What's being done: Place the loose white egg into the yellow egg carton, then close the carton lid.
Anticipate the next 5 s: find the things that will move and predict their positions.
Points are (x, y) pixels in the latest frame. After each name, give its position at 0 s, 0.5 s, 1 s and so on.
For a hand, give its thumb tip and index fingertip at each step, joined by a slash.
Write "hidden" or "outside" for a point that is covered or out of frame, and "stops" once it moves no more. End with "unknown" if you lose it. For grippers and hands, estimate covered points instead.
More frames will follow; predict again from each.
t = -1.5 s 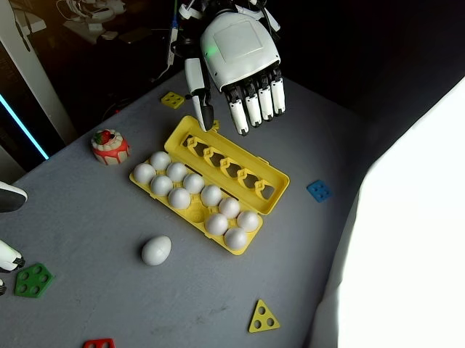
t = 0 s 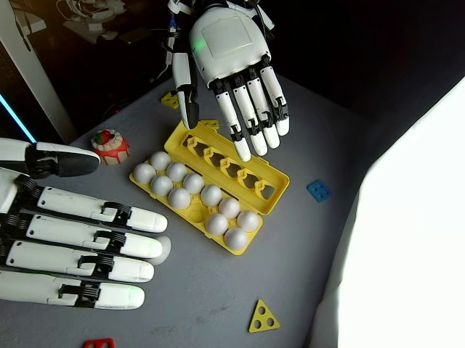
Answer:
left robot hand: (99, 162)/(166, 224) (117, 178)/(180, 232) (135, 195)/(194, 239) (153, 211)/(207, 247) (143, 220)/(205, 250) (134, 229)/(201, 257) (134, 230)/(201, 257) (139, 228)/(205, 253) (141, 230)/(203, 257) (142, 234)/(199, 263) (144, 236)/(199, 266)
right robot hand: (191, 128)/(246, 160) (184, 130)/(240, 163) (177, 131)/(233, 167) (169, 132)/(226, 170) (193, 134)/(252, 165) (202, 135)/(259, 162) (206, 134)/(262, 160) (214, 132)/(270, 157) stops

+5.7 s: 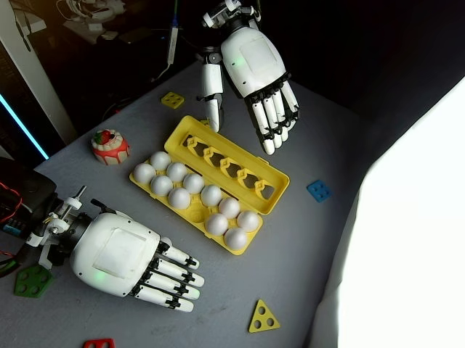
white egg: (156, 250) (158, 251) (160, 248) (171, 219) (188, 184) (202, 179) (206, 186) (205, 191) (203, 194) stops
left robot hand: (145, 239)/(198, 265) (146, 241)/(186, 262) (149, 239)/(179, 256) (160, 207)/(190, 225) (179, 172)/(208, 191) (195, 168)/(221, 190) (201, 175)/(225, 200) (200, 179)/(222, 205) (198, 182)/(219, 208) stops
right robot hand: (217, 131)/(270, 154) (217, 131)/(271, 153) (217, 131)/(271, 153) (217, 131)/(271, 153) (219, 131)/(272, 152) (220, 130)/(275, 151) (225, 128)/(280, 148) (227, 126)/(281, 147) stops

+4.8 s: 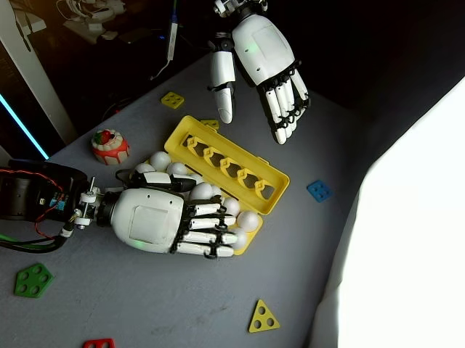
white egg: (201, 195) (201, 196) (201, 197) (198, 209) hidden (198, 211) stops
left robot hand: (195, 184)/(217, 209) (196, 185)/(217, 210) (197, 186)/(218, 211) (200, 173)/(242, 218) (188, 164)/(245, 213) (109, 180)/(178, 245) outside outside outside (0, 272)/(50, 336) (0, 257)/(54, 329)
right robot hand: (227, 123)/(282, 144) (226, 123)/(280, 144) (226, 123)/(280, 144) (226, 123)/(280, 144) (230, 121)/(282, 141) (227, 123)/(272, 142) (231, 128)/(266, 146) (239, 136)/(263, 152) (247, 144)/(260, 157) (245, 146)/(256, 159) (250, 145)/(251, 160)

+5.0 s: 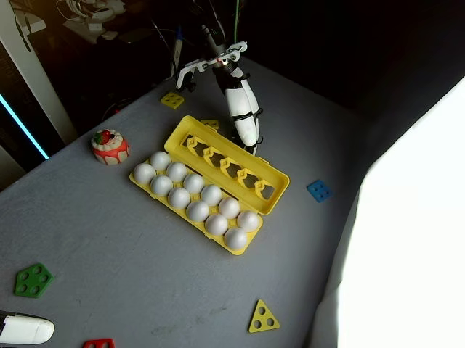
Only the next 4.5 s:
yellow egg carton: (209, 185) (209, 186) (208, 189) (204, 192) (197, 199) (194, 204) stops
left robot hand: (0, 257)/(54, 329) (0, 251)/(54, 326) (0, 236)/(58, 316) (0, 222)/(60, 308) (0, 218)/(60, 306) (0, 220)/(57, 307) (0, 220)/(59, 304) (0, 220)/(58, 305) (1, 214)/(34, 294) (2, 206)/(4, 280)
right robot hand: (250, 145)/(251, 160) (245, 147)/(251, 161) (247, 144)/(253, 161) (224, 141)/(238, 163) (174, 142)/(197, 169) (102, 157)/(142, 186) (91, 158)/(137, 187) (119, 158)/(176, 191) (154, 145)/(205, 173) (190, 128)/(232, 151)

